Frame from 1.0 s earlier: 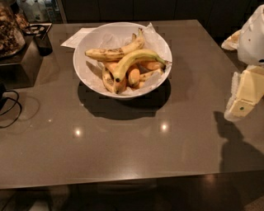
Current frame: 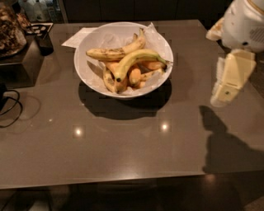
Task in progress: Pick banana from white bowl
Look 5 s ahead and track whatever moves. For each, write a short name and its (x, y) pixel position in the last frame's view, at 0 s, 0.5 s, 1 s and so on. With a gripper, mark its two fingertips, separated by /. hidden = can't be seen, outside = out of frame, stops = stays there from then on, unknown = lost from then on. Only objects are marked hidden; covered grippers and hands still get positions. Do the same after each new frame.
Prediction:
robot gripper with cream fingers: (216, 103)/(208, 36) (199, 90)/(188, 29) (193, 86)/(185, 27) (182, 76)/(176, 25) (171, 68)/(168, 28) (161, 64)/(160, 30) (152, 61)/(150, 29) (144, 62)/(143, 34) (141, 65)/(141, 37) (143, 67)/(143, 40) (143, 67)/(142, 42)

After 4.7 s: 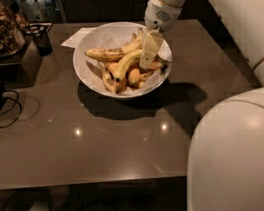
yellow banana with green stem: (136, 60) (135, 60) (135, 61) (134, 62) (132, 66) (131, 65) (128, 61) (125, 57) (121, 57) (115, 57) (107, 59)
robot gripper with cream fingers: (144, 66)/(144, 41) (142, 67)/(141, 43) (141, 67)/(140, 46) (140, 67)/(140, 50) (140, 67)/(140, 56) (139, 66)/(139, 55) (136, 61)/(137, 50) (133, 57)/(134, 46) (129, 57)/(130, 45) (124, 57)/(125, 45) (118, 59)/(119, 47)

